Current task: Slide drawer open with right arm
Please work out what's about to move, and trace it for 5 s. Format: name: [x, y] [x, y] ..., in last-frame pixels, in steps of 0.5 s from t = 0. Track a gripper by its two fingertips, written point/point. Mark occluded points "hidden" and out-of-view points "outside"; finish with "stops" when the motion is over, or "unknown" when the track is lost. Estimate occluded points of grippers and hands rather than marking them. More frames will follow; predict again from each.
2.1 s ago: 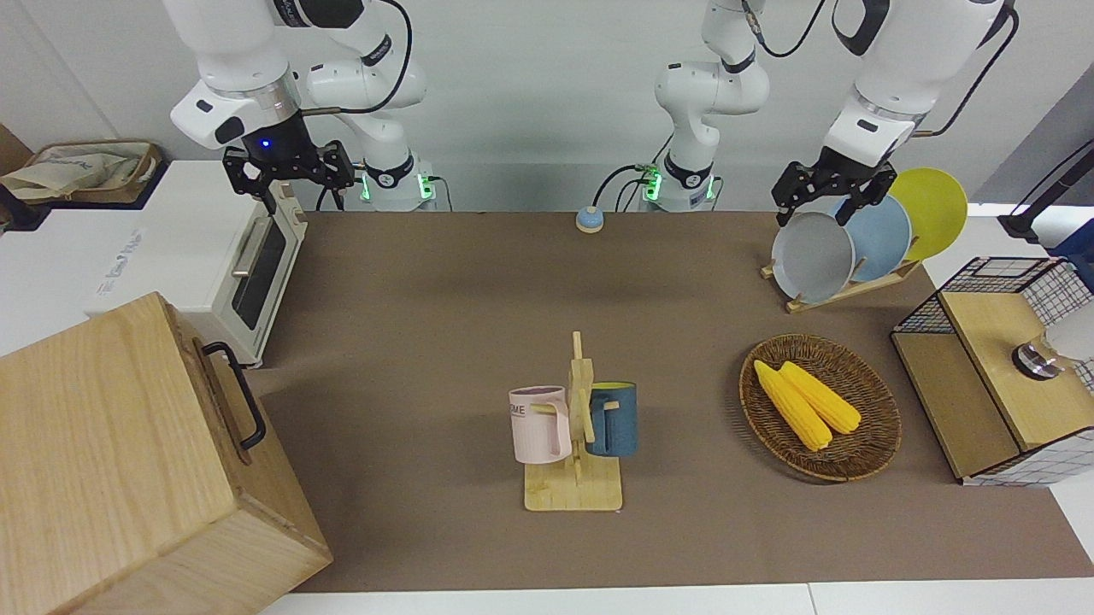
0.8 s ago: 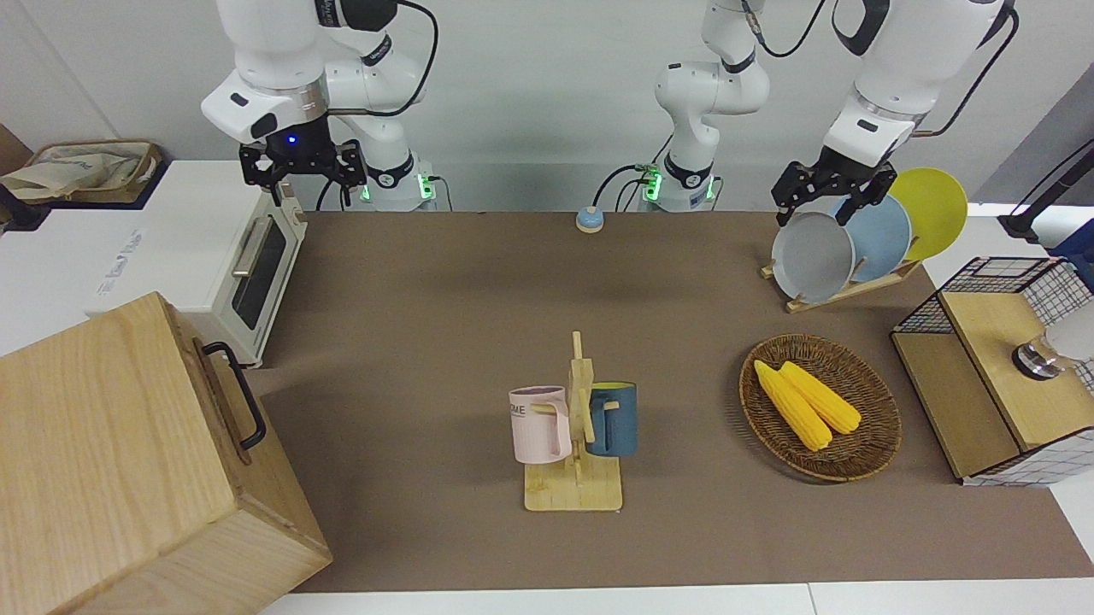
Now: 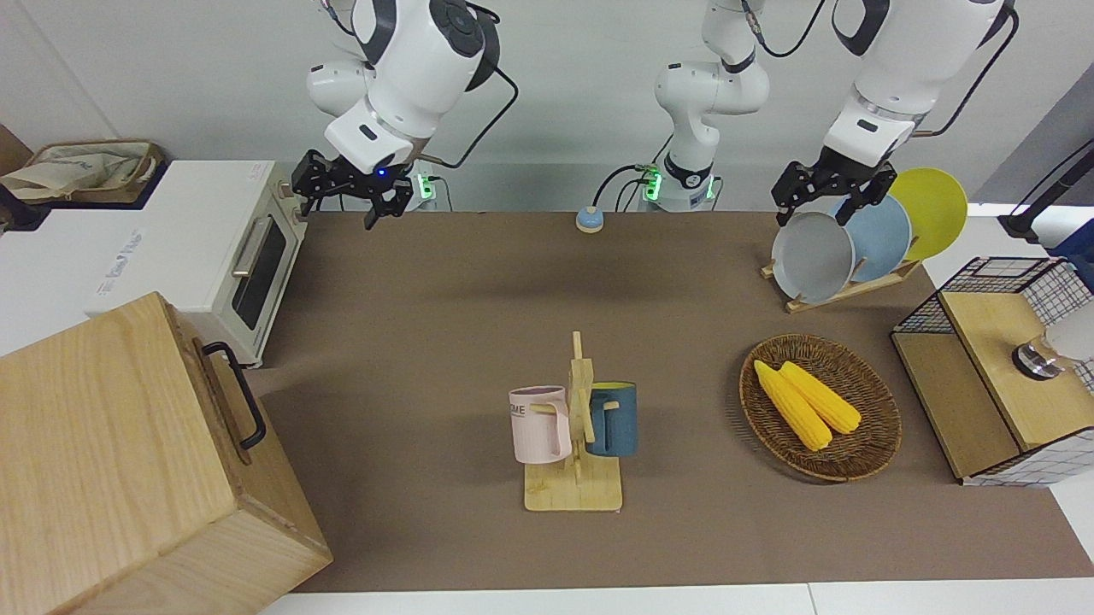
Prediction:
wooden drawer with black handle: [140, 454] [140, 454] [140, 454] [140, 454] [140, 454] [140, 454] [140, 454] [140, 454] [140, 454] [141, 454] [161, 445]
robot's right gripper: [306, 211]/[365, 224] [299, 228]/[353, 247] [317, 255]/[360, 278] [318, 278]/[355, 305] [295, 300]/[327, 330] [282, 314]/[314, 344] [241, 335]/[277, 365] [220, 352]/[254, 379] [202, 371]/[229, 391] [211, 381]/[223, 389] [229, 372]/[240, 381]

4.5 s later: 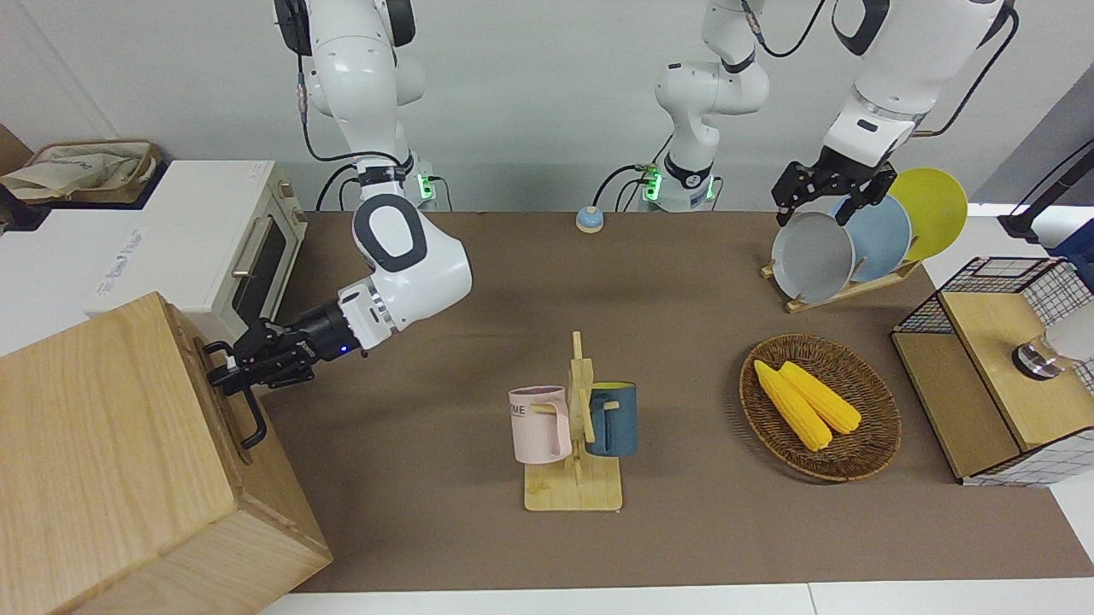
wooden drawer with black handle: [140, 454] [159, 446] [179, 437] [206, 423] [235, 409] [265, 392] [288, 379] [307, 367] stops
small green packet: hidden hidden [205, 405] [229, 392] [258, 376] [289, 361] [316, 346] [339, 333] stops
robot's right gripper: [211, 381]/[222, 389] [228, 373]/[239, 381] [254, 360]/[263, 368] [289, 342]/[298, 351] [316, 329]/[323, 338] [346, 314]/[353, 323] [373, 298]/[379, 307] [398, 282]/[404, 292] [403, 279]/[409, 288] [410, 252]/[428, 280] [410, 249]/[431, 282]

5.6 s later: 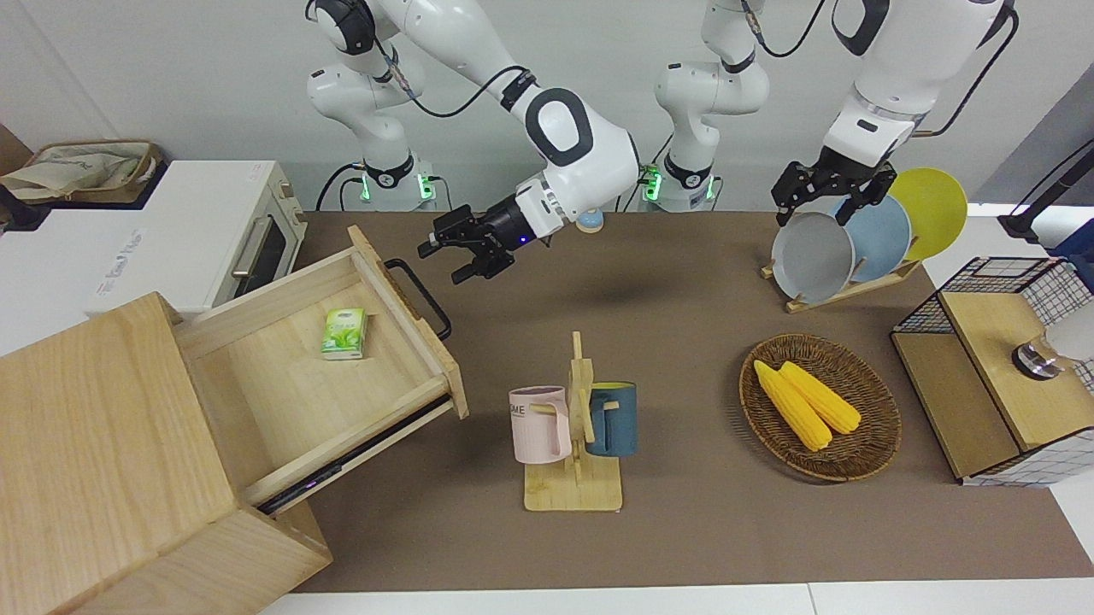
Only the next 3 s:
robot's right gripper: [421, 255]/[452, 280] [404, 231]/[453, 252] [363, 187]/[424, 197] [319, 168]/[381, 172] [284, 182]/[344, 182] [278, 185]/[337, 186] [273, 194]/[332, 195]

